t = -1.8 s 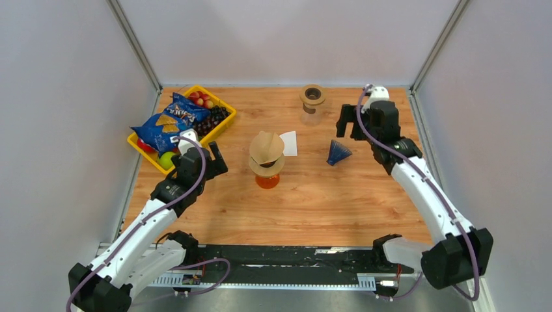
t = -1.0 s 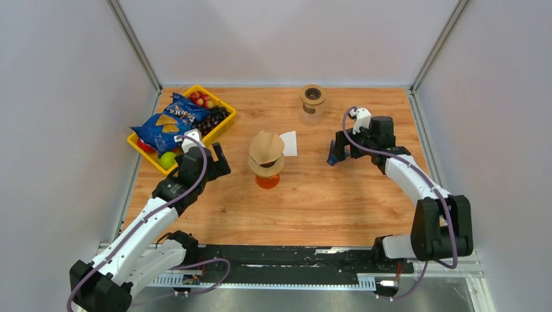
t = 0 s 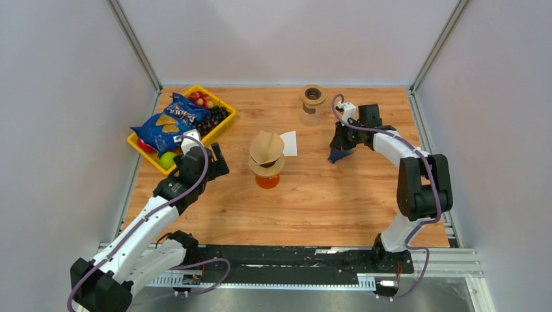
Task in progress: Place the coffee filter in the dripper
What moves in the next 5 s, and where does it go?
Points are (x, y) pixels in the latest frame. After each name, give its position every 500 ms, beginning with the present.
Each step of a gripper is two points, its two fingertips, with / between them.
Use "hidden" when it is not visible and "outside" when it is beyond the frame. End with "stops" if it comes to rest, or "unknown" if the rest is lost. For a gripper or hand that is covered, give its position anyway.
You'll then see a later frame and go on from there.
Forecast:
blue cone dripper: (339, 151) (336, 133) (326, 87) (319, 88) (315, 88) stops
robot's right gripper: (332, 145)/(333, 145) (330, 129)/(331, 129) (321, 80)/(321, 80) (311, 81)/(311, 81) (305, 87)/(305, 87) (306, 87)/(306, 87) (306, 90)/(306, 90) (304, 92)/(304, 92) (305, 93)/(306, 93) stops

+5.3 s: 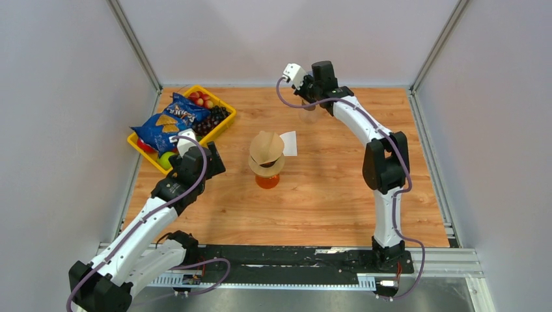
robot's right gripper: (303, 97)/(304, 96) (304, 92)/(305, 91) (304, 98)/(308, 94) (304, 103)/(312, 96) (302, 94)/(316, 82) (306, 89)/(330, 77) (296, 148)/(320, 144) (289, 143)/(311, 143) (287, 141)/(304, 141) (289, 140)/(302, 139) (300, 140)/(307, 140)

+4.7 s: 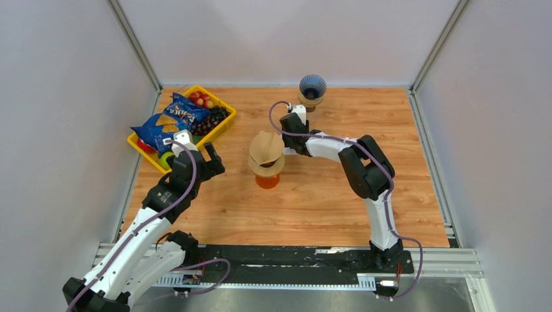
white paper coffee filter: (291, 144) (299, 147) (306, 148) (321, 152) (316, 170) (315, 174) (315, 174) (316, 173) (315, 174) (314, 176) (313, 178)
robot's left gripper: (195, 166)/(219, 157) (194, 166)/(218, 157) (194, 166)/(218, 157) (199, 163)/(222, 156) (248, 162)/(261, 169) (283, 177)/(297, 186) (287, 174)/(302, 183) (289, 171)/(305, 180) (289, 169)/(305, 178) (288, 170)/(305, 178) (294, 170)/(309, 178)
robot's right gripper: (290, 140)/(302, 139) (304, 141)/(309, 142) (315, 144)/(315, 144) (330, 146)/(330, 146) (323, 160)/(323, 160) (319, 165)/(319, 165) (318, 165)/(318, 165) (319, 164)/(319, 164) (319, 164)/(319, 164) (319, 165)/(319, 165) (317, 168)/(317, 168)

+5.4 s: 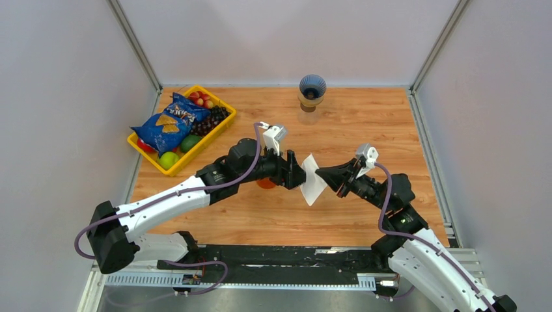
white paper coffee filter: (312, 180) (311, 181) (309, 182) (313, 176) (314, 158) stops
robot's left gripper: (296, 170)/(311, 178) (298, 175)/(309, 182) (306, 180)/(308, 181) (312, 176)/(312, 176) (311, 160)/(311, 160) (314, 162)/(314, 162) (315, 163)/(315, 163) (312, 160)/(312, 160) stops
robot's right gripper: (316, 170)/(316, 170) (317, 172)/(317, 172) (317, 173)/(317, 173) (313, 177)/(326, 163) (328, 157)/(348, 155) (316, 153)/(336, 152) (316, 153)/(336, 153) (323, 157)/(345, 158) (315, 155)/(335, 154) (312, 153)/(332, 152) (316, 152)/(334, 152)

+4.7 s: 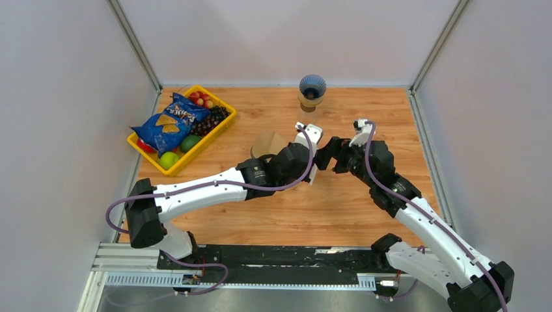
white paper coffee filter: (312, 162) (316, 159) (317, 158) (317, 157) (318, 156) (318, 158) (319, 160) (321, 160) (323, 159) (325, 154) (325, 145)
robot's left gripper: (312, 162)/(312, 162) (309, 159)/(309, 159) (310, 159)/(310, 159) (311, 159)/(311, 159) (308, 157)/(308, 157) (299, 152)/(299, 152) (301, 153)/(301, 153) (303, 153)/(303, 153) (303, 153)/(303, 153) (295, 152)/(316, 158) (298, 148)/(322, 162)
robot's right gripper: (311, 153)/(330, 153) (321, 154)/(337, 155) (317, 154)/(330, 154) (314, 154)/(321, 154) (317, 154)/(317, 154) (326, 155)/(326, 155) (328, 156)/(328, 156) (335, 154)/(335, 154) (334, 155)/(334, 155) (336, 157)/(336, 157) (339, 147)/(339, 147)

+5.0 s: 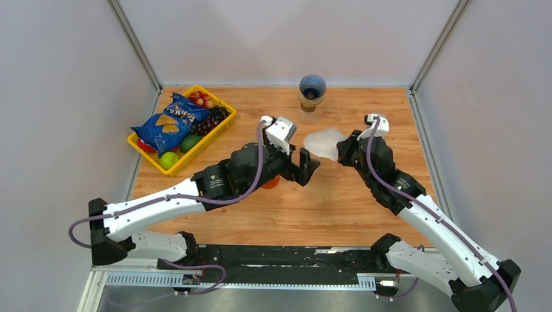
white paper coffee filter: (325, 144) (320, 122) (314, 101) (309, 82) (310, 83) stops
robot's left gripper: (295, 146)/(319, 161) (217, 131)/(244, 127) (199, 149)/(224, 140) stops
robot's right gripper: (339, 144)/(339, 144) (334, 102)/(334, 102) (325, 88)/(325, 88) (320, 87)/(323, 87) (319, 85)/(330, 86) (324, 75)/(335, 76) (318, 79)/(322, 79) (314, 84)/(317, 83) (312, 88)/(315, 87) stops

